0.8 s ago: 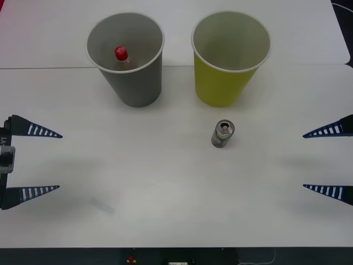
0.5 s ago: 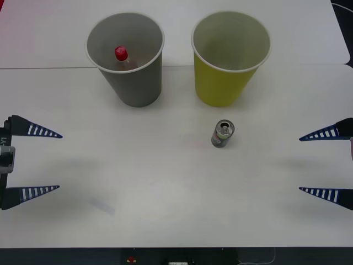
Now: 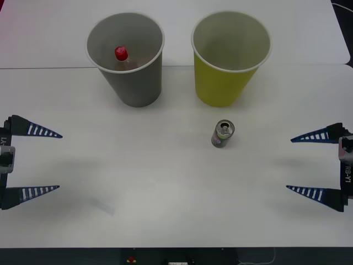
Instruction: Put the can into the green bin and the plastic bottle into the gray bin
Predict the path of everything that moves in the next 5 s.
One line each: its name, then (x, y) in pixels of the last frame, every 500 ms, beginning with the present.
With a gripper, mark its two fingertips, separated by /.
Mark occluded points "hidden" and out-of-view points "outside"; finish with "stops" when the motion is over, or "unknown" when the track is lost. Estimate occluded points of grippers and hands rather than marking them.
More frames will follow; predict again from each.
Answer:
black soda can: (223, 134) (223, 134) (223, 134) (223, 134) (223, 134) (223, 134) (223, 134) (225, 134) (228, 135) (234, 134) (251, 128)
robot's right gripper: (291, 185)/(294, 142) (270, 178)/(280, 140) (256, 172)/(269, 139) (238, 161)/(255, 133) (220, 150)/(238, 127) (208, 142)/(226, 121) (210, 136)/(219, 126) (214, 132)/(215, 131) (217, 134)/(218, 132) (223, 133)/(224, 131) (239, 127)/(240, 126)

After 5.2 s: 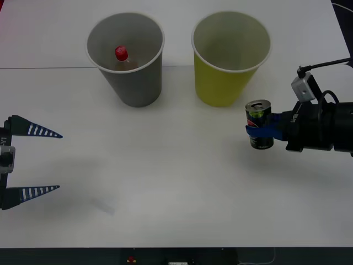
black soda can: (260, 125) (268, 93) (268, 56) (258, 31) (251, 24) (233, 57) (224, 76) stops
robot's right gripper: (247, 123)/(248, 122) (253, 95)/(255, 94) (255, 55)/(257, 53) (245, 29)/(247, 28) (239, 26)/(244, 22) (228, 30)/(253, 9) (227, 33)/(250, 10) (230, 52)/(250, 22) (239, 72)/(255, 36) (252, 103)/(264, 63) (269, 128)/(276, 85)

